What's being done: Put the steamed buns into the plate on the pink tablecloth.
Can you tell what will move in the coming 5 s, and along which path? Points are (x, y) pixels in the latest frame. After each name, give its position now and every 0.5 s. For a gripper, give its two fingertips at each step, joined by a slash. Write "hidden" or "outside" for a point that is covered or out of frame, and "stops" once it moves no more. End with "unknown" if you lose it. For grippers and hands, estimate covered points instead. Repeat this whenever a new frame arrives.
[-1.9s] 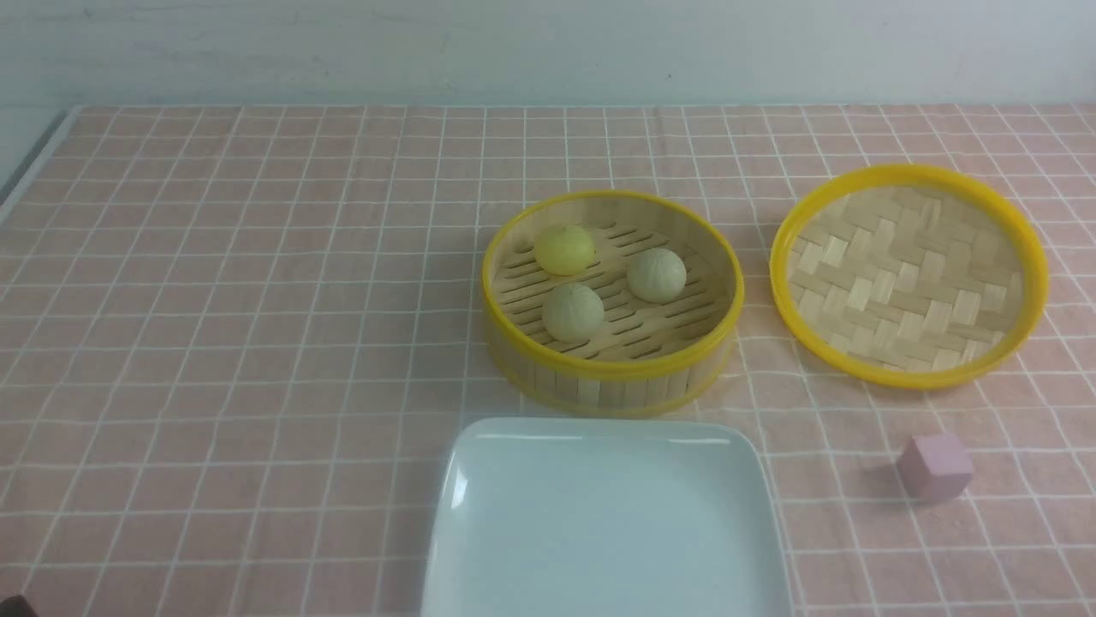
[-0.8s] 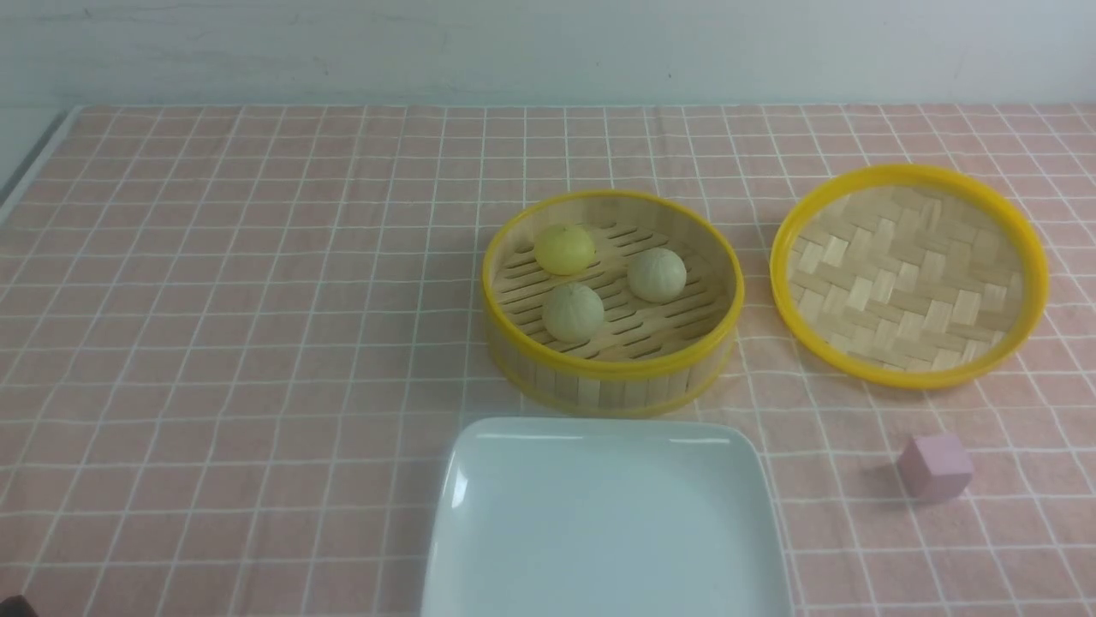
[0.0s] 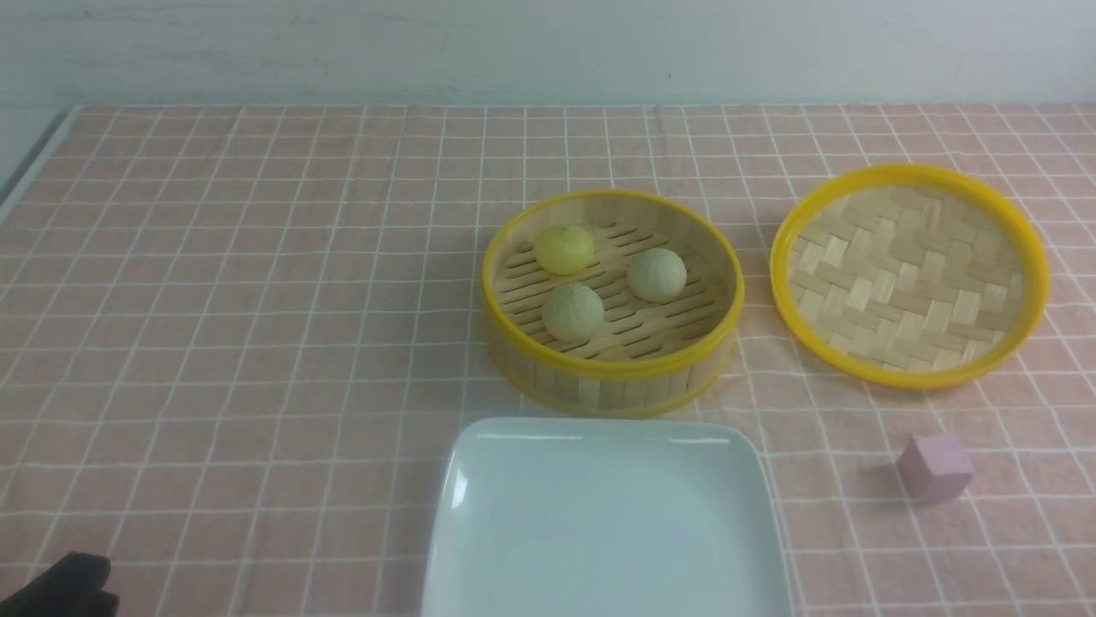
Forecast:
white steamed bun: (658, 274) (658, 274) (658, 274) (658, 274) (660, 273) (684, 327) (713, 446) (709, 507) stops
robot's left gripper: (92, 598)/(85, 566) (53, 544)/(64, 526) (176, 600)/(176, 600) (218, 592)/(220, 591) (216, 592)/(223, 589) (215, 592)/(224, 589) (213, 586)/(225, 581) (208, 569)/(225, 562) (274, 466)/(279, 464) (529, 303)/(549, 303) (545, 308)/(574, 312)
robot's right gripper: outside outside (1035, 604)/(1035, 604) (702, 398)/(710, 396) (654, 262)/(690, 250) (697, 240)/(700, 239) (715, 485)/(722, 483) (746, 438)/(803, 428) outside outside outside

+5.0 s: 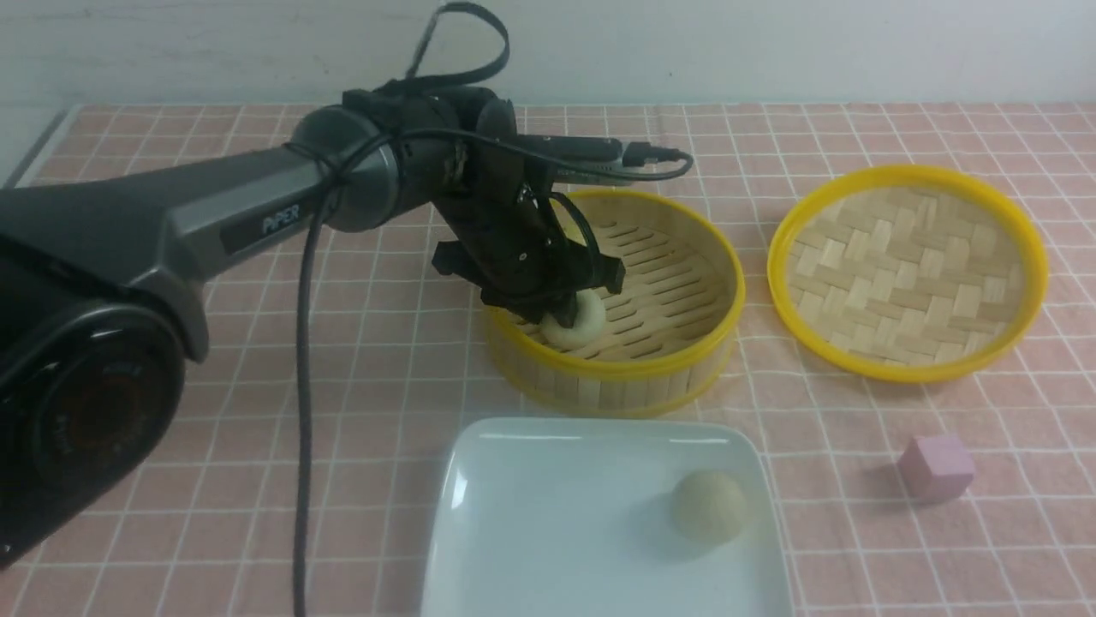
white steamed bun: (574, 317) (512, 230) (592, 433) (590, 505) stops
yellow steamed bun: hidden (565, 249) hidden hidden hidden hidden (569, 239) (545, 197) (502, 302) (502, 491) (509, 505)
robot's left gripper: (545, 308)/(574, 312) (526, 180)/(529, 181) (592, 451)/(600, 453) (585, 476)/(641, 491) (550, 245)/(551, 245) (543, 226)/(558, 225) (559, 269)/(582, 269) (546, 71)/(549, 71) (472, 443)/(476, 443) (501, 492)/(520, 489) (465, 436)/(517, 427)

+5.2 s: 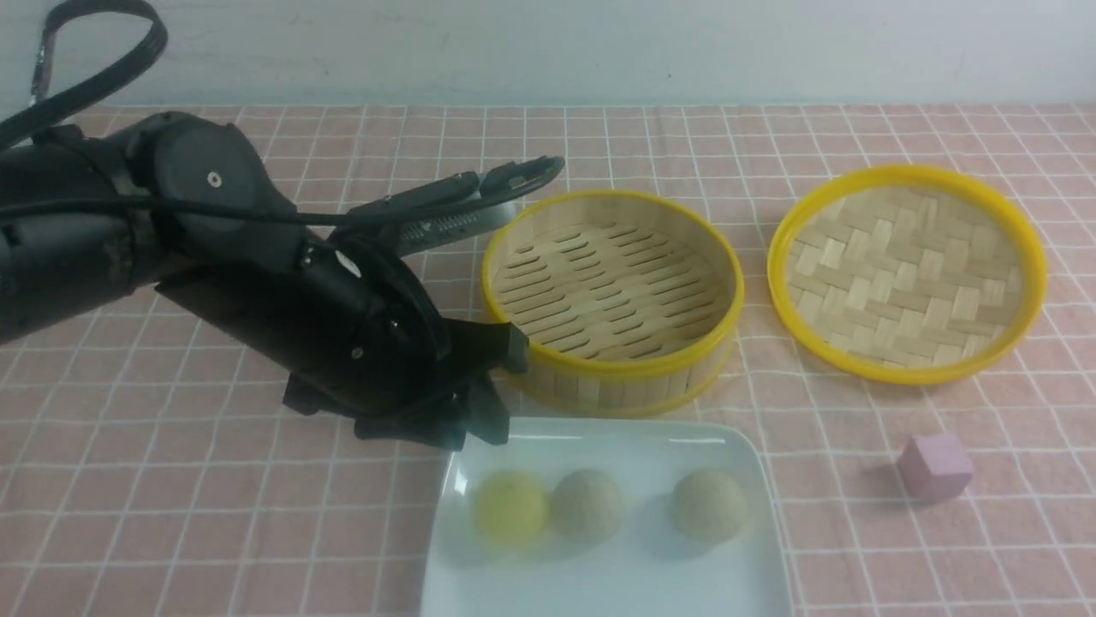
robot's left gripper: (463, 435)/(503, 430) (471, 476)/(471, 476) (470, 475)/(472, 475) (469, 473)/(472, 473) (472, 459)/(476, 459) (479, 370)/(483, 370) (396, 300)/(401, 302) (71, 416)/(78, 418) outside (134, 467)/(142, 468) (109, 459)/(118, 460)

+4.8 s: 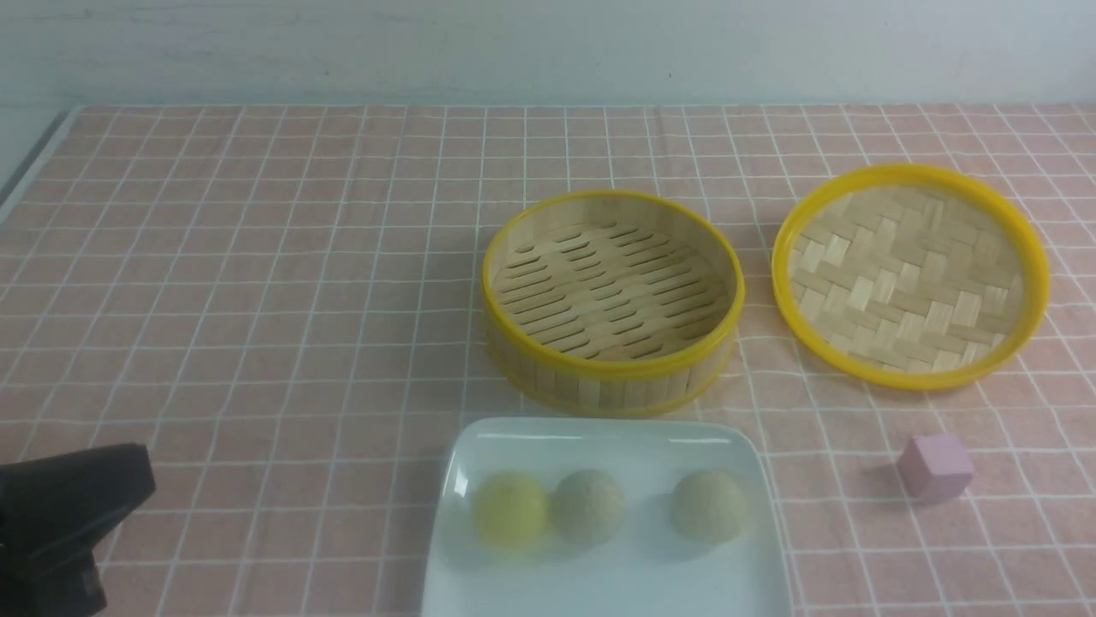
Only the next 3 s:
robot's left gripper: (129, 461)/(138, 462) (125, 487)/(137, 488) (3, 592)/(19, 589) outside stops

